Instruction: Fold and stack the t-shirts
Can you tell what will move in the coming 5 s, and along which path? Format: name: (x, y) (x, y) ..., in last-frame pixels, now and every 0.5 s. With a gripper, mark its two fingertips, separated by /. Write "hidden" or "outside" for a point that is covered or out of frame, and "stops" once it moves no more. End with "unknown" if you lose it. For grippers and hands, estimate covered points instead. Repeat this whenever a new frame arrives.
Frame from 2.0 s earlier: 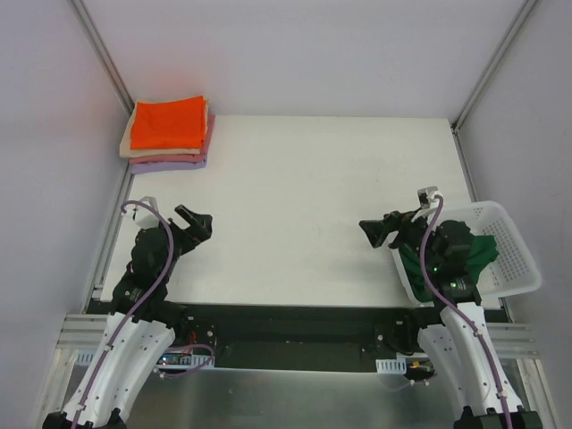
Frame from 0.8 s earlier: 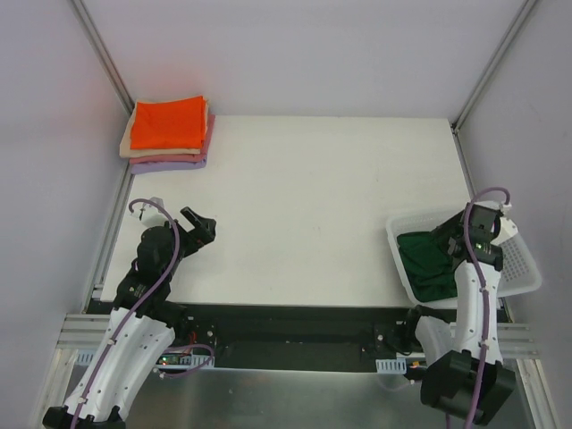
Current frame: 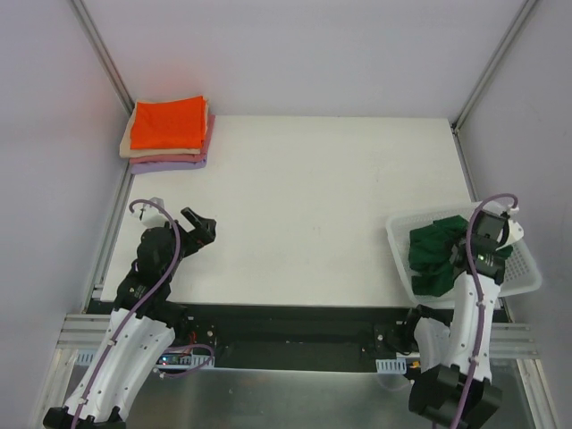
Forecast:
dark green t-shirt: (450, 253) (380, 169) (277, 217) (275, 217) (275, 217) (277, 217) (270, 220) (270, 220) (270, 220) (262, 221) (255, 217)
robot's left gripper: (188, 232)/(212, 220) (189, 231)/(214, 220) (188, 233)/(212, 220) (195, 243)/(219, 227) (211, 229)/(229, 217) (221, 216)/(221, 216) (206, 222)/(206, 222) (206, 224)/(206, 224) (204, 226)/(204, 226) (183, 209)/(183, 209) (119, 173)/(119, 173)
robot's right gripper: (455, 246)/(456, 247) (387, 164)/(389, 165) (312, 196)/(341, 182) (330, 226)/(359, 216) (328, 241)/(356, 233) (326, 249)/(352, 241) (305, 265)/(331, 258) (268, 261)/(290, 253) (289, 262)/(291, 261) (335, 228)/(335, 228) (397, 178)/(397, 178)

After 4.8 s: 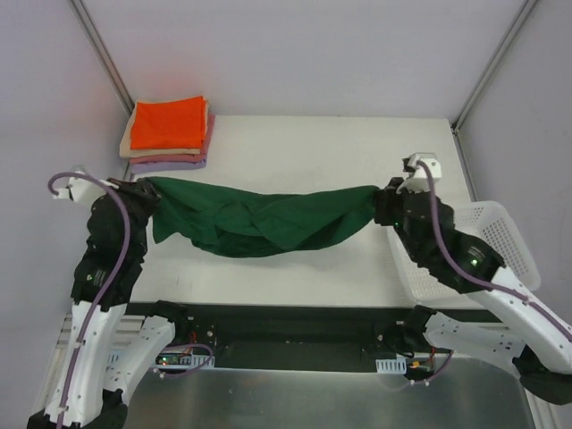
dark green t-shirt: (259, 216) (248, 217) (252, 173) (258, 188) (258, 210) (257, 213) (257, 213) (260, 216) (265, 226) (274, 240) (274, 240)
robot's left gripper: (145, 179)/(145, 179) (76, 177)/(76, 177) (138, 87)/(138, 87) (133, 136)/(133, 136) (153, 225)/(180, 206) (178, 265)/(200, 242) (190, 263)/(211, 241) (193, 266)/(213, 244) (187, 267)/(207, 244) (172, 261)/(192, 236) (207, 213)/(231, 195)
robot's right gripper: (377, 190)/(377, 190) (431, 170)/(431, 170) (394, 135)/(394, 135) (395, 149)/(395, 149) (366, 193)/(395, 192) (292, 251)/(316, 235) (289, 273)/(306, 259) (321, 268)/(321, 268) (366, 285)/(366, 285) (360, 303)/(382, 295) (331, 233)/(363, 231)

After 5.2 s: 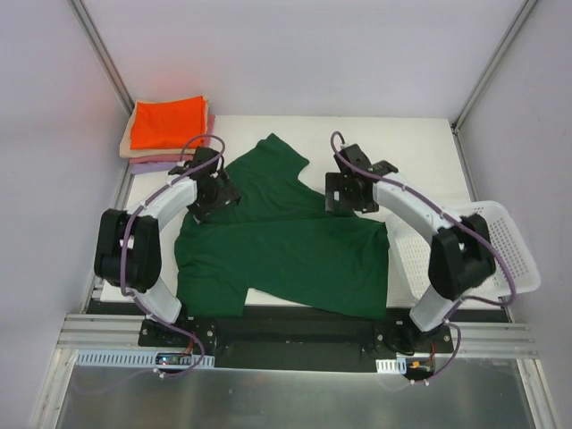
dark green t-shirt: (274, 240) (262, 240) (256, 232) (255, 233) (252, 233) (246, 234) (243, 237) (243, 237) (243, 237) (247, 235) (262, 228)
robot's left gripper: (211, 218)/(236, 202) (190, 238)/(211, 218) (185, 239)/(207, 219) (185, 238)/(207, 219) (184, 235)/(206, 214) (184, 238)/(206, 217) stops
robot's right gripper: (332, 210)/(362, 210) (311, 207)/(337, 208) (325, 198)/(353, 196) (353, 204)/(368, 207) (359, 198)/(359, 198) (284, 282)/(290, 271) (296, 264)/(313, 249) (280, 271)/(296, 260) (295, 266)/(301, 263) (314, 246)/(314, 246) (375, 165)/(395, 156)

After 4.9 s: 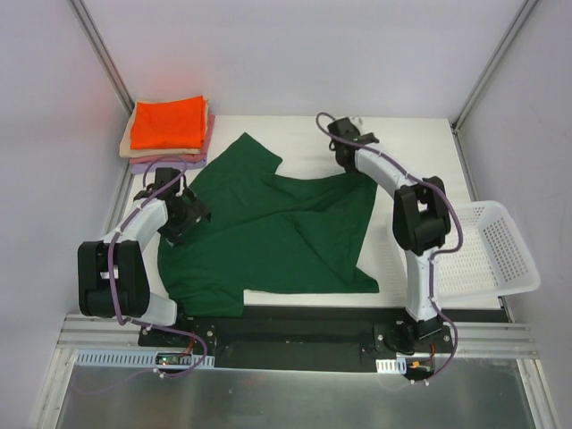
dark green t-shirt: (262, 228) (262, 228) (264, 227) (275, 225) (287, 216) (287, 211) (284, 208) stops
robot's left gripper: (186, 239)/(208, 220) (198, 214)/(223, 197) (223, 186)/(247, 174) (228, 176)/(251, 166) (228, 160)/(249, 147) (226, 151)/(246, 136) (222, 142)/(240, 127) (227, 133)/(249, 122) (223, 179)/(249, 169) (217, 237)/(242, 225) (206, 227)/(230, 211)
robot's right gripper: (372, 170)/(384, 165) (346, 190)/(375, 185) (327, 216)/(354, 216) (341, 190)/(366, 195) (364, 170)/(388, 179) (362, 162)/(384, 170) (358, 161)/(381, 169) (357, 149)/(381, 153) (329, 208)/(358, 203) (327, 245)/(354, 240) (316, 243)/(344, 241)

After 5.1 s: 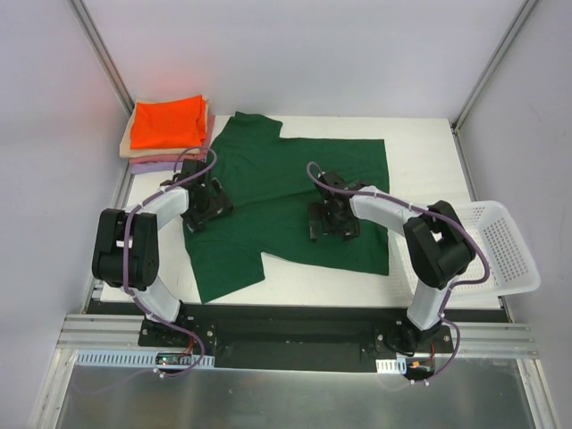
robot's left gripper: (207, 226)/(231, 211) (200, 261)/(224, 242) (191, 302)/(210, 282) (199, 305)/(212, 293) (207, 297)/(213, 291) (212, 291)/(212, 291) (197, 261)/(197, 261) (186, 261)/(186, 261) (187, 261)/(187, 261) (187, 261)/(187, 261) (192, 269)/(192, 269)
robot's right gripper: (315, 240)/(343, 239) (322, 235)/(351, 234) (326, 245)/(355, 242) (329, 250)/(357, 247) (330, 251)/(359, 248) (333, 247)/(362, 245) (336, 254)/(366, 256) (349, 261)/(376, 270) (353, 260)/(376, 268) (355, 258)/(363, 261) (367, 269)/(368, 270)

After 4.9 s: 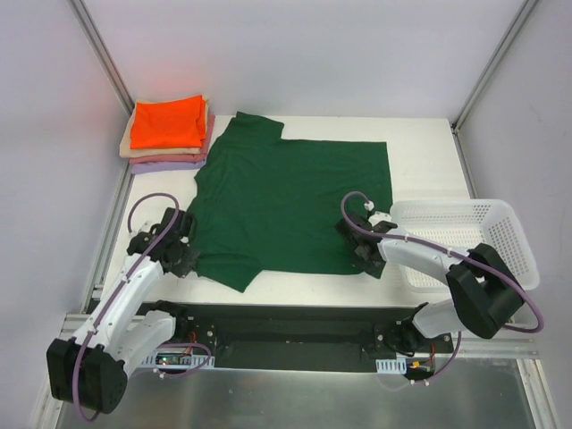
dark green t-shirt: (285, 206) (288, 213) (290, 206) (290, 195) (289, 189) (289, 187) (288, 187) (281, 192) (267, 201) (261, 207) (257, 210)
robot's left gripper: (191, 266)/(191, 266) (198, 281)/(198, 281) (209, 228)/(209, 228) (218, 190)/(218, 190) (226, 167)/(226, 167) (219, 172)/(243, 158) (220, 216)/(244, 201) (205, 233)/(227, 214) (190, 242)/(211, 222) (179, 245)/(200, 225) (174, 248)/(196, 228)
robot's right gripper: (366, 267)/(366, 267) (372, 278)/(373, 279) (370, 257)/(371, 257) (373, 234)/(374, 234) (373, 225)/(374, 225) (369, 209)/(386, 207) (351, 219)/(380, 212) (332, 235)/(359, 225) (328, 246)/(356, 237) (357, 245)/(384, 235) (368, 234)/(397, 224)

